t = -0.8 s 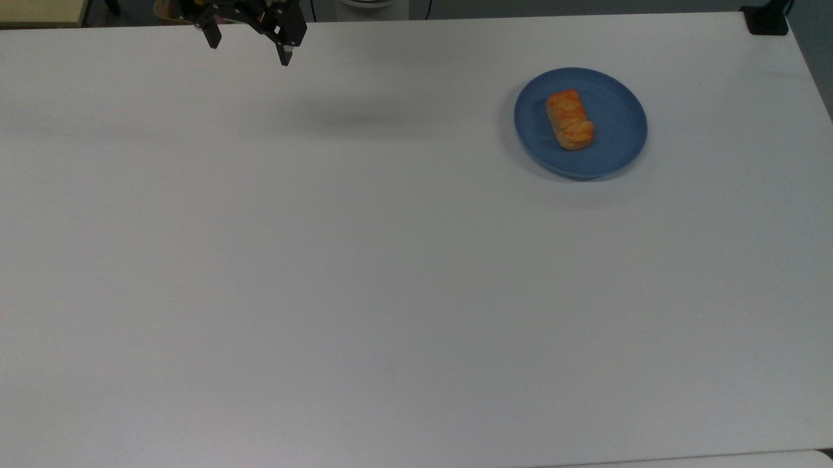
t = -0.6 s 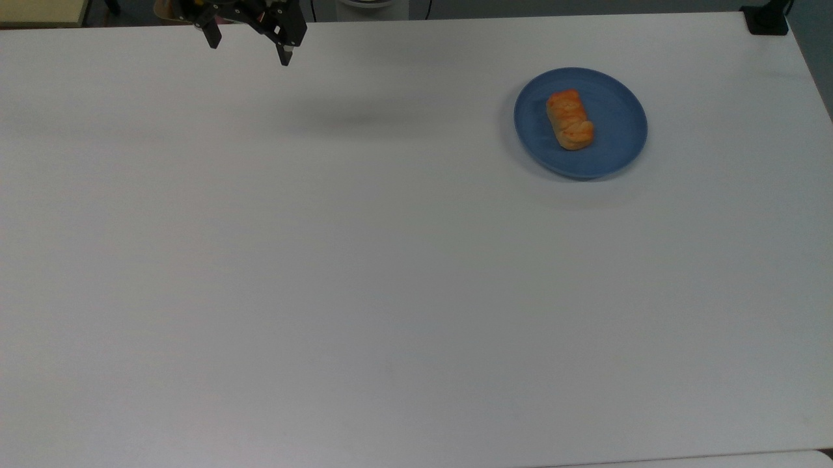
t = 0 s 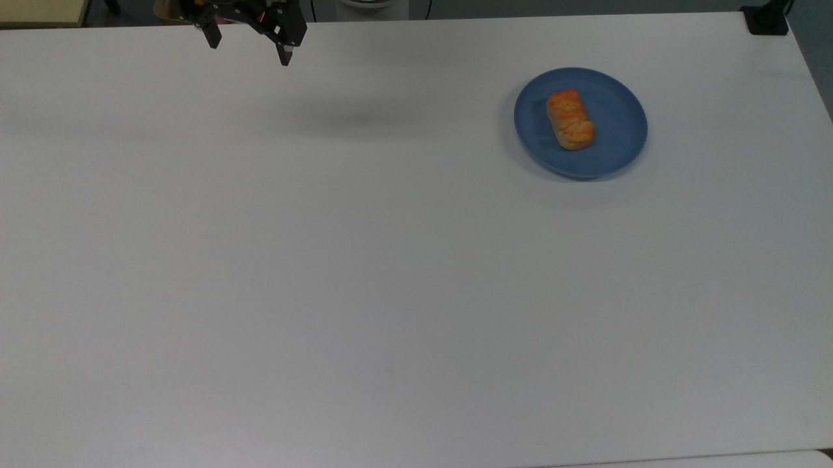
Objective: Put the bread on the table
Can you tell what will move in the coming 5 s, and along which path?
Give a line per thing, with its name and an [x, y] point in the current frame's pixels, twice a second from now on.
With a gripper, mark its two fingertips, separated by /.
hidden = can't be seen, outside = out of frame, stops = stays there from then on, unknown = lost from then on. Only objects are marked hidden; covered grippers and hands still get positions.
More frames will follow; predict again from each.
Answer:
golden bread pastry: [570, 120] [570, 120] [570, 120] [570, 120] [570, 120] [570, 120] [570, 120] [571, 121] [566, 115] [484, 96] [354, 87]
black two-finger gripper: [213, 47]/[285, 65] [213, 47]/[285, 65] [212, 47]/[284, 65] [296, 58]/[369, 68] [430, 65]/[499, 67] [519, 83]/[580, 80] [539, 108]/[588, 105] [552, 121]/[586, 119] [554, 108]/[575, 107] [472, 86]/[493, 86] [342, 76]/[364, 77]

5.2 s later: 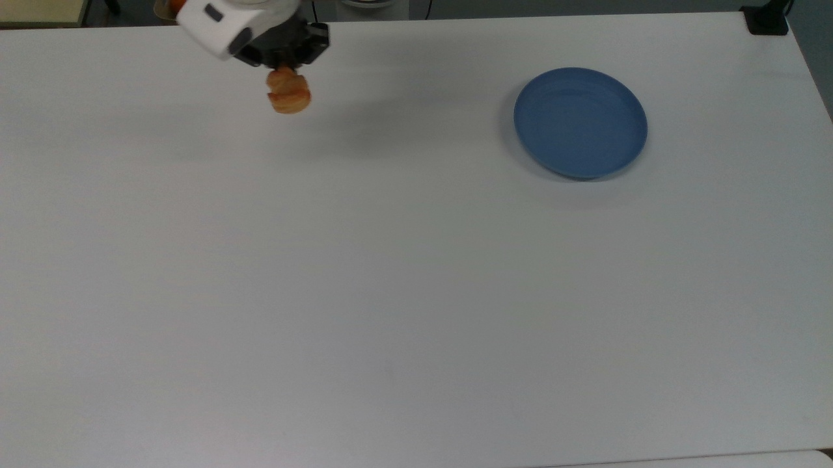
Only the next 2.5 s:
golden bread pastry: [288, 85] [270, 118] [278, 150] stops
black two-finger gripper: [275, 73]/[297, 75] [257, 108]/[280, 111] [265, 143]/[288, 146] [265, 153]/[304, 153] [254, 154]/[313, 152] [238, 151]/[301, 155]

